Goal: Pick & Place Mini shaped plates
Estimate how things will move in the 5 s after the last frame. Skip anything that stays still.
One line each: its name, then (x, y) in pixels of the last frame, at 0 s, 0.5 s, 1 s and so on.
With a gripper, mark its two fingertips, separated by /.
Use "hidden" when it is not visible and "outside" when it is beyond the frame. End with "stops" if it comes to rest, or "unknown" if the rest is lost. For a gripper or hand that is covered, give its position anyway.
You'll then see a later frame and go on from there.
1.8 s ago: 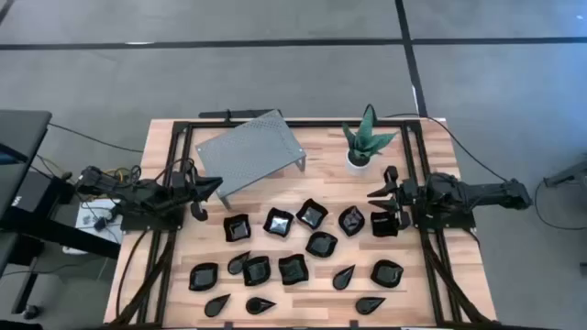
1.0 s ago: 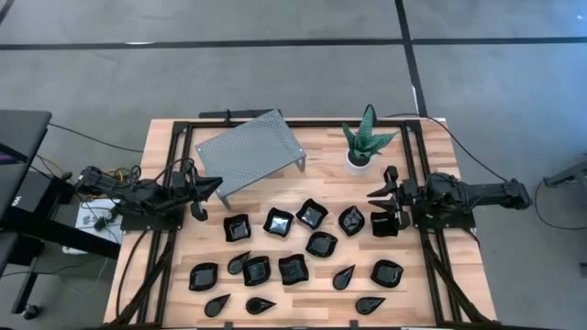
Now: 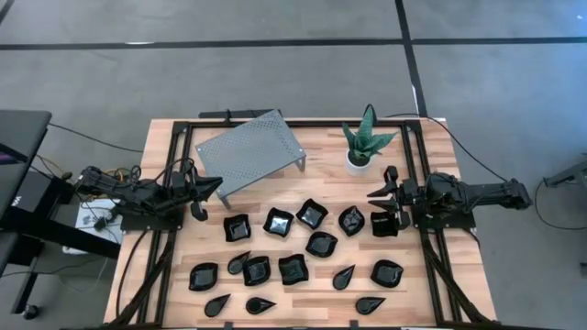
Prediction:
robot's right gripper: (367, 201)/(366, 196) (367, 201)/(366, 196) (367, 201)/(366, 196) (367, 201)/(366, 196) (367, 201)/(366, 196) (367, 201)/(366, 196) (367, 201)/(366, 196) (367, 201)/(366, 196) (368, 200)/(367, 195) (385, 187)/(384, 181) (386, 186)/(385, 180)

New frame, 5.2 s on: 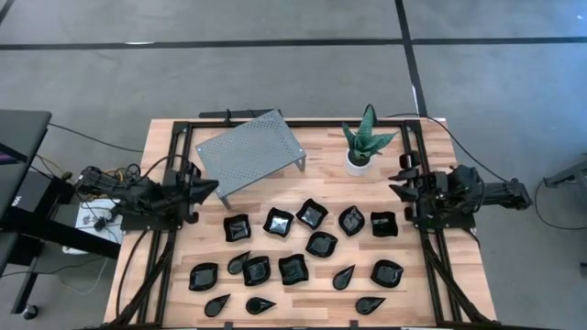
black teardrop mini plate: (238, 264) (238, 264) (238, 264) (238, 264) (238, 264) (238, 264) (235, 262) (234, 261) (234, 262) (238, 262) (240, 216)
robot's left gripper: (219, 184)/(219, 185) (211, 174)/(211, 182) (248, 187)/(249, 198) (260, 220)/(260, 229) (245, 260)/(245, 268) (235, 260)/(237, 266) (231, 257)/(234, 264) (225, 252)/(228, 258) (227, 252)/(228, 255) (234, 257)/(234, 257) (238, 215)/(238, 215)
robot's right gripper: (389, 185)/(388, 179) (392, 167)/(393, 161) (351, 176)/(352, 170) (312, 193)/(313, 185) (298, 200)/(298, 185) stops

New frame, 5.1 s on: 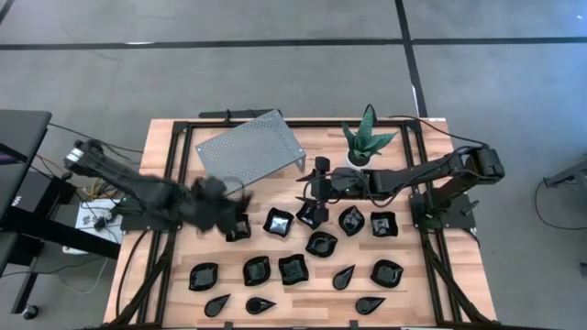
black teardrop mini plate: (240, 207) (235, 192) (229, 178) (223, 163) (223, 163) (223, 163) (223, 163) (223, 163) (223, 163) (223, 163) (224, 145)
black teardrop mini plate: (216, 305) (216, 305) (216, 305) (216, 305) (216, 305) (216, 305) (216, 305) (221, 308) (227, 254) (223, 176) (223, 161)
robot's left gripper: (234, 197)/(234, 197) (216, 170)/(216, 170) (214, 160)/(216, 161) (223, 162)/(227, 164) (254, 232)/(255, 236) (227, 291)/(230, 295) (223, 292)/(226, 296) (226, 296)/(226, 296) (255, 246)/(255, 246) (223, 160)/(223, 160) (222, 155)/(222, 155)
robot's right gripper: (295, 196)/(296, 180) (296, 184)/(297, 169) (296, 181)/(298, 166) (296, 181)/(298, 166) (296, 181)/(298, 166) stops

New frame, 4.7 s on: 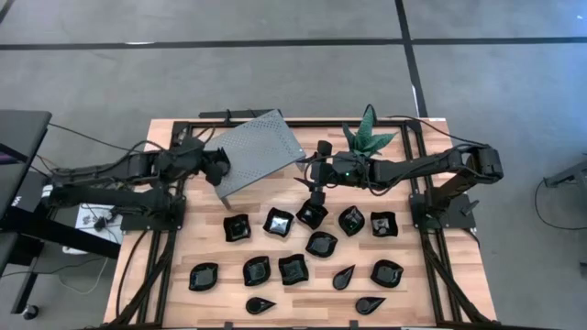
black teardrop mini plate: (223, 161) (225, 135) (225, 135) (225, 135) (225, 135) (225, 138) (227, 152) (227, 158) stops
black teardrop mini plate: (222, 164) (223, 159) (223, 138) (224, 133) (225, 133) (225, 138) (227, 151) (227, 157) stops
robot's left gripper: (219, 153)/(219, 153) (225, 150)/(225, 150) (217, 123)/(217, 123) (222, 119)/(222, 119) (225, 123)/(225, 123) (228, 133)/(228, 133) (229, 145)/(229, 145) (229, 148)/(231, 150) (231, 146)/(234, 149) (261, 241)/(261, 244) (266, 283)/(266, 287)

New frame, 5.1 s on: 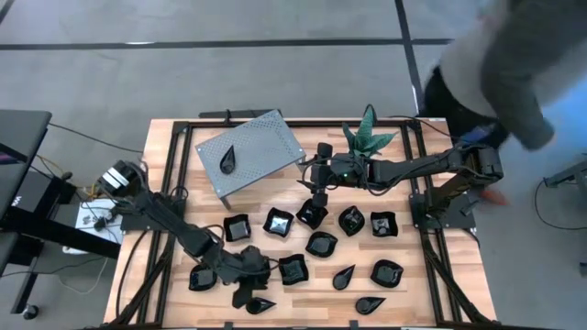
black teardrop mini plate: (260, 305) (260, 305) (260, 305) (260, 305) (260, 305) (260, 306) (260, 306) (254, 261) (230, 169) (227, 165) (225, 162)
robot's left gripper: (267, 285)/(266, 289) (265, 300)/(264, 304) (266, 296)/(265, 300) (267, 294)/(266, 299) (265, 297)/(264, 301) (265, 296)/(264, 300) (264, 299)/(264, 300) (259, 251)/(259, 251) (228, 160)/(228, 160) (223, 152)/(223, 152) (222, 152)/(222, 152)

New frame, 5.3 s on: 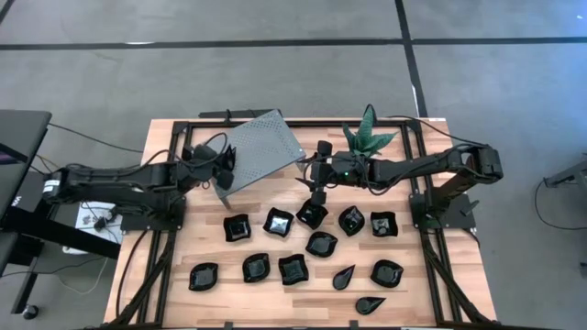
black teardrop mini plate: (343, 278) (343, 278) (343, 278) (343, 278) (343, 278) (343, 278) (343, 278) (343, 277) (343, 276) (342, 269) (337, 262)
robot's left gripper: (224, 155)/(224, 155) (224, 155)/(228, 157) (247, 177)/(249, 182) (260, 204)/(261, 209) (260, 205)/(262, 210) (261, 205)/(262, 210) (261, 205)/(263, 210) (261, 205)/(263, 210) (262, 204)/(263, 210) stops
robot's right gripper: (295, 177)/(297, 162) (295, 177)/(297, 162) (298, 190)/(299, 175) (315, 234)/(312, 219) (346, 266)/(342, 252) (350, 275)/(344, 261) (346, 267)/(343, 258) (347, 268)/(344, 263) (347, 272)/(344, 265) (345, 270)/(345, 270) (325, 243)/(325, 243)

